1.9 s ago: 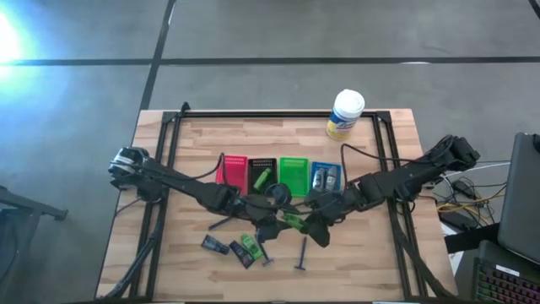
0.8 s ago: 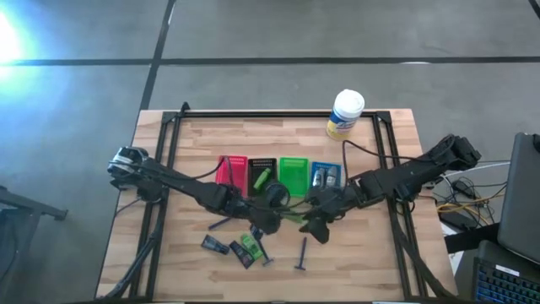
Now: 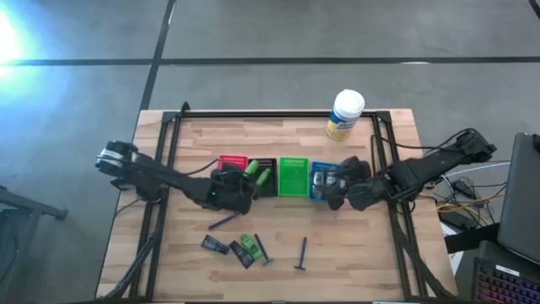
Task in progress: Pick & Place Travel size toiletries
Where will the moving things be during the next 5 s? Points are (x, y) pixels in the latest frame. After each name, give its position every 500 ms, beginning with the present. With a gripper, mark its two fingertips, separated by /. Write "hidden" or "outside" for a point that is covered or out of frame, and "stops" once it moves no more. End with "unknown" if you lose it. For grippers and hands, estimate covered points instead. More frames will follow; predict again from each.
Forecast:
green toiletry tube: (251, 170) (255, 174) (260, 178) stops
green toiletry tube: (251, 247) (251, 247) (251, 247) (251, 247) (251, 247) (253, 246) (254, 222) (255, 179) (261, 175) stops
robot's left gripper: (248, 172)/(252, 173) (255, 173)/(263, 176) (260, 224)/(256, 237) (256, 240)/(248, 251) (256, 238)/(247, 250) (255, 241)/(248, 250) (249, 230)/(246, 239) (248, 179)/(255, 180) (259, 177)/(268, 178) (266, 184)/(274, 193) (237, 236)/(229, 249)
robot's right gripper: (321, 186)/(334, 175) (320, 187)/(334, 176) (324, 201)/(334, 188) (322, 205)/(334, 191) (321, 208)/(333, 194) (321, 207)/(333, 195) (321, 207)/(333, 194) (319, 198)/(333, 189) (318, 198)/(333, 189) (321, 203)/(334, 193) (315, 222)/(325, 205)

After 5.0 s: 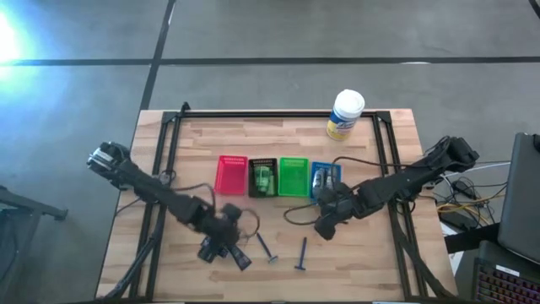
dark toiletry tube: (239, 256) (239, 256) (239, 256) (239, 235) (238, 196) (234, 176) stops
dark toiletry tube: (214, 246) (214, 246) (207, 241) (207, 241) (207, 241) (207, 241) (207, 241) hidden hidden hidden (214, 223)
robot's left gripper: (237, 236)/(229, 249) (244, 247)/(234, 258) (241, 247)/(234, 258) (237, 240)/(236, 247) (229, 180)/(235, 182) (229, 176)/(239, 179) (223, 236)/(219, 251) (224, 242)/(223, 257) (206, 229)/(208, 243) (206, 233)/(210, 245) (209, 235)/(211, 242)
robot's right gripper: (315, 222)/(325, 205) (312, 225)/(321, 210) (311, 226)/(321, 210) (313, 222)/(321, 209) (315, 209)/(326, 196) (315, 210)/(327, 197) (316, 212)/(326, 197) (316, 212)/(327, 197) (316, 209)/(328, 194) stops

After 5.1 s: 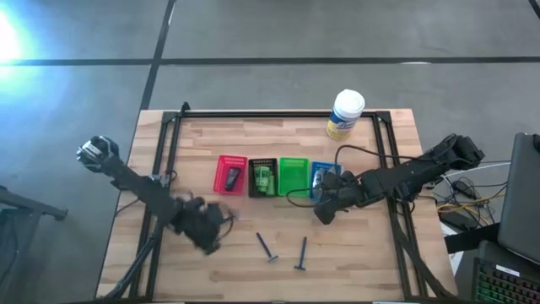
dark toiletry tube: (214, 223) (227, 195) (239, 167) (239, 174) (239, 175) (239, 175) (239, 175) (239, 175) (239, 175) (239, 175) hidden
blue disposable razor: (224, 220) (224, 220) (224, 220) (224, 220) (224, 220) (224, 220) (224, 220) (235, 225) (267, 192) (278, 187) (283, 182)
robot's left gripper: (217, 226)/(219, 233) (232, 155)/(237, 157) (234, 164)/(241, 167) (238, 179)/(243, 187) (225, 213)/(227, 224) (217, 219)/(218, 230) (218, 221)/(219, 226) (231, 226)/(231, 228) (263, 198)/(264, 199) (278, 194)/(278, 195) (283, 192)/(283, 193)
robot's right gripper: (317, 204)/(328, 192) (315, 198)/(327, 187) (315, 198)/(328, 187) (317, 200)/(329, 187) (317, 201)/(329, 187) (318, 205)/(330, 191) (317, 205)/(330, 191) (310, 208)/(321, 194) (288, 206)/(295, 192) (280, 193)/(287, 179) (281, 191)/(286, 180)

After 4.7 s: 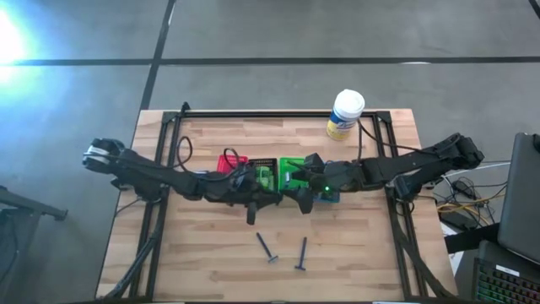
blue disposable razor: (282, 185) (284, 180) (286, 177) (297, 172) (293, 178) stops
blue disposable razor: (302, 254) (302, 254) (302, 254) (302, 254) (302, 254) (302, 254) (302, 254) (302, 254) (302, 254) (302, 250) (300, 182)
robot's left gripper: (282, 194)/(282, 195) (283, 189)/(283, 190) (282, 186)/(283, 188) (270, 182)/(275, 193) (247, 190)/(249, 202) (246, 183)/(246, 195) (244, 189)/(245, 201) (239, 190)/(241, 202) (238, 190)/(237, 203) (236, 191)/(234, 204) (232, 187)/(230, 200)
robot's right gripper: (280, 191)/(286, 178) (281, 189)/(285, 180) (282, 180)/(283, 179) (293, 168)/(294, 168) (287, 183)/(290, 183) (285, 184)/(294, 182) (303, 226)/(316, 223) (297, 253)/(311, 250) (293, 255)/(304, 254) (298, 257)/(299, 257) (299, 189)/(300, 189)

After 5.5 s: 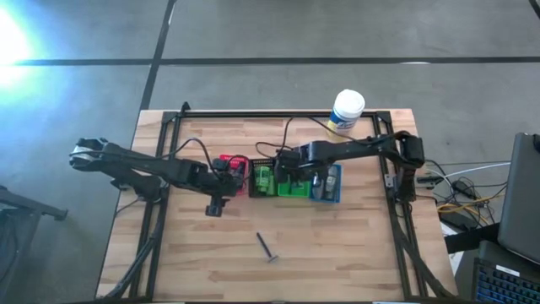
blue disposable razor: (266, 247) (266, 247) (266, 247) (266, 247) (266, 247) (267, 244) (269, 238) (271, 232) (282, 203) (293, 177) (294, 177)
robot's left gripper: (233, 185)/(231, 198) (236, 187)/(234, 200) (234, 192)/(232, 205) (222, 195)/(218, 207) (221, 209)/(215, 220) (214, 207)/(208, 219) (214, 205)/(207, 217) (215, 203)/(209, 215) (217, 195)/(212, 208) stops
robot's right gripper: (295, 179)/(297, 179) (290, 183)/(299, 181) (281, 184)/(294, 181) (274, 225)/(287, 219) (265, 243)/(277, 235) (256, 247)/(267, 237) (271, 247)/(277, 242) (288, 239)/(289, 238) (287, 179)/(287, 179) (291, 177)/(292, 177) (289, 209)/(295, 207)

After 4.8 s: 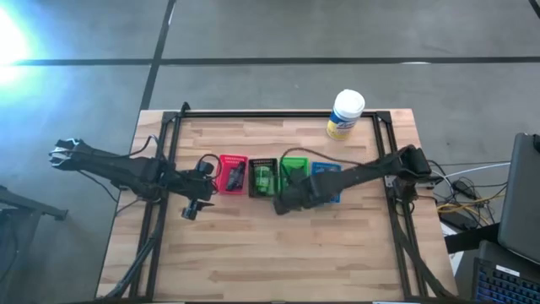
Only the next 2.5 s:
robot's left gripper: (219, 190)/(215, 203) (226, 192)/(222, 205) (228, 142)/(234, 151) (233, 147)/(238, 156) (225, 152)/(224, 161) (216, 157)/(216, 165)
robot's right gripper: (293, 196)/(297, 194) (284, 201)/(286, 199) (326, 168)/(327, 167) (346, 169)/(345, 168) (343, 183)/(341, 179) (342, 186)/(339, 181)

